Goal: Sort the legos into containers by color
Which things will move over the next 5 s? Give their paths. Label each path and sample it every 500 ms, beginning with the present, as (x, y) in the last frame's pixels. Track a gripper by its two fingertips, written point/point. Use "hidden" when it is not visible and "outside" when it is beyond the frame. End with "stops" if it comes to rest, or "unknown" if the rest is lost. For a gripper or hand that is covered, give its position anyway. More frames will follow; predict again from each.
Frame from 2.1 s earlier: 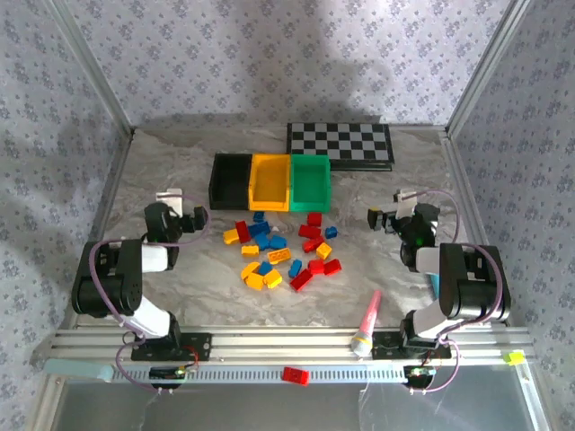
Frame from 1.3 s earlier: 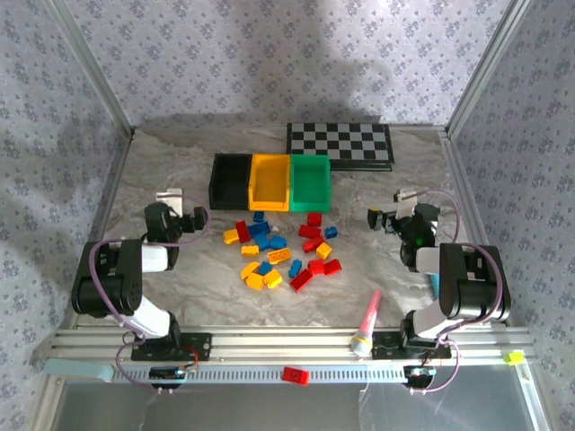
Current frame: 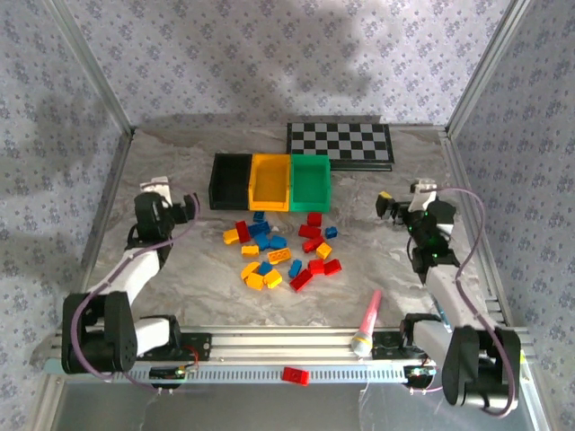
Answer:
yellow lego brick: (231, 236) (231, 236) (231, 236) (230, 237) (229, 236) (226, 230) (225, 219) (220, 249) (218, 248) (216, 235) (227, 187)
long red lego brick: (243, 232) (243, 232) (243, 232) (242, 232) (240, 231) (237, 222) (237, 210) (233, 241) stops
robot's left gripper: (158, 200)/(189, 195) (181, 236)/(206, 223) (210, 249)/(237, 239) (218, 241)/(241, 235) (221, 240)/(235, 237) (219, 231)/(230, 228) (219, 225)/(230, 222) (212, 250)/(229, 246) (208, 253)/(224, 249) (210, 237)/(220, 234) (216, 184)/(231, 180)
robot's right gripper: (383, 194)/(415, 193) (355, 203)/(382, 207) (347, 218)/(377, 220) (349, 217)/(379, 220) (349, 217)/(379, 220) (350, 217)/(380, 220) (349, 217)/(379, 220) (348, 218)/(378, 221) (348, 218)/(378, 221) (348, 218)/(378, 221) (343, 220)/(374, 221)

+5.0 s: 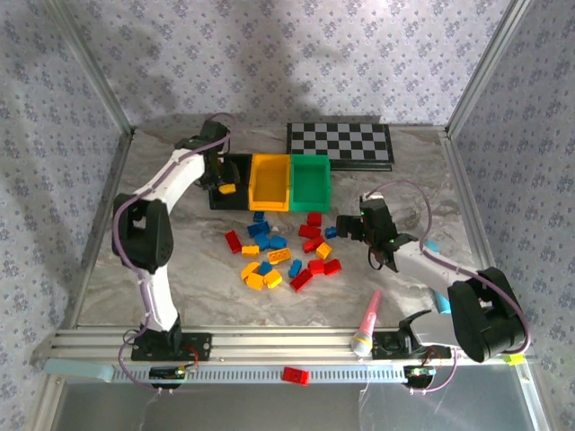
yellow lego brick: (227, 187) (234, 183) (239, 181) stops
yellow lego brick: (323, 251) hidden hidden hidden hidden (228, 192) stops
robot's left gripper: (216, 184)/(232, 181) (209, 189)/(230, 185) (219, 200)/(239, 196) (217, 205)/(237, 201) (188, 200)/(206, 190) (188, 213)/(205, 201) (200, 217)/(214, 204) (202, 227)/(216, 214) stops
robot's right gripper: (343, 220)/(374, 221) (300, 245)/(327, 237) (314, 254)/(331, 251) (312, 238)/(320, 237) (242, 185)/(250, 184) (231, 190)/(248, 186) (304, 241)/(322, 239) (317, 257)/(335, 257) (304, 263)/(322, 261) (312, 269)/(325, 267) (311, 265)/(323, 264)

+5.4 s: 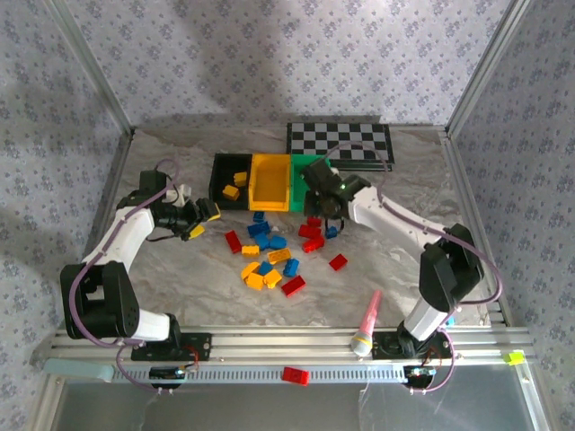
small blue lego brick: (331, 233) (331, 233) hidden hidden (281, 189) hidden hidden (270, 186) (270, 186) (270, 186) hidden
blue lego brick: (278, 242) (278, 242) (278, 242) (278, 242) (278, 242) (278, 242) (278, 242) (278, 242) hidden hidden (270, 189)
robot's left gripper: (204, 229)/(218, 215) (205, 230)/(219, 217) (214, 236)/(228, 223) (212, 237)/(227, 225) (211, 238)/(226, 225) (207, 237)/(222, 225) stops
robot's right gripper: (311, 209)/(324, 210) (308, 194)/(327, 195) (327, 230)/(342, 230) (325, 231)/(336, 231) (303, 209)/(312, 208) (264, 184)/(282, 182) (273, 228)/(290, 224) (270, 239)/(287, 236) (275, 249)/(291, 246) (274, 244)/(287, 242) (260, 188)/(277, 187)

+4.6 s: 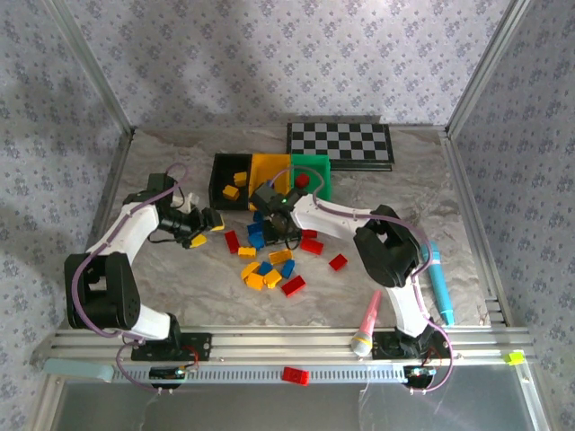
long yellow lego brick: (280, 257) (280, 257) (280, 257) (279, 258) (268, 237) (253, 212) (238, 186) (236, 180) stops
robot's left gripper: (206, 240)/(222, 227) (206, 239)/(222, 227) (208, 240)/(225, 229) (209, 240)/(226, 230) (209, 240)/(226, 230) (206, 239)/(223, 228) (200, 235)/(217, 224) (203, 239)/(220, 229) (229, 260)/(248, 255) (236, 256)/(256, 253) (241, 254)/(258, 254)
robot's right gripper: (272, 240)/(285, 238) (262, 186)/(281, 184) (271, 228)/(290, 224) (270, 254)/(292, 248) (273, 259)/(292, 254) (247, 222)/(266, 217) (229, 175)/(249, 175) (231, 190)/(253, 187) (268, 232)/(291, 226) (286, 239)/(311, 234) (289, 239)/(314, 234)

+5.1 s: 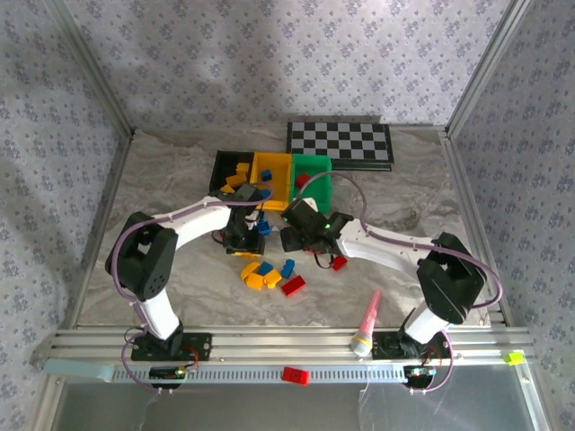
yellow lego brick: (247, 252) (242, 225) (237, 198) (232, 171) stops
yellow lego brick: (273, 278) (273, 278) (273, 278) (273, 278) hidden (272, 290) (271, 298) (265, 302) (261, 304) (261, 304) hidden
yellow lego brick: (255, 281) (255, 281) (255, 281) (255, 281) (255, 281) (256, 286) (256, 299) (247, 305) (240, 305) stops
robot's left gripper: (243, 254)/(257, 254) (232, 222)/(247, 221) (213, 174)/(235, 169) (205, 200)/(228, 195) (199, 229)/(223, 224) (202, 229)/(225, 224) (202, 230)/(225, 224) (203, 233)/(226, 226) stops
robot's right gripper: (289, 239)/(314, 234) (291, 240)/(316, 236) (295, 245)/(321, 241) (279, 271)/(303, 264) (255, 278)/(274, 271) (261, 287)/(279, 280) (260, 299)/(282, 289) (246, 303)/(268, 291) (248, 301)/(271, 290) (255, 305)/(274, 296) (256, 303)/(267, 298)

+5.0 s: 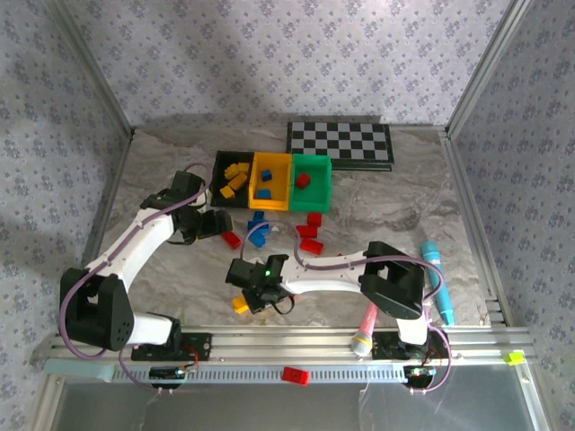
yellow lego brick: (241, 304) (242, 304) (242, 304) (242, 304) (243, 304) (241, 304) (234, 278) (224, 215) (223, 177) (228, 176) (228, 175)
robot's left gripper: (205, 235)/(228, 228) (203, 244)/(225, 236) (210, 259)/(230, 249) (223, 276)/(244, 270) (225, 305)/(248, 302) (230, 308)/(251, 306) (241, 294)/(250, 293) (218, 208)/(227, 205) (214, 177)/(228, 171) (207, 193)/(225, 187) (203, 213)/(222, 207)
robot's right gripper: (256, 303)/(267, 298) (253, 252)/(263, 249) (226, 174)/(238, 172) (230, 192)/(250, 186) (269, 214)/(292, 207) (272, 227)/(294, 221) (277, 227)/(300, 221) (298, 232)/(321, 227) (318, 240)/(343, 238) (303, 274)/(327, 270) (280, 284)/(298, 281)

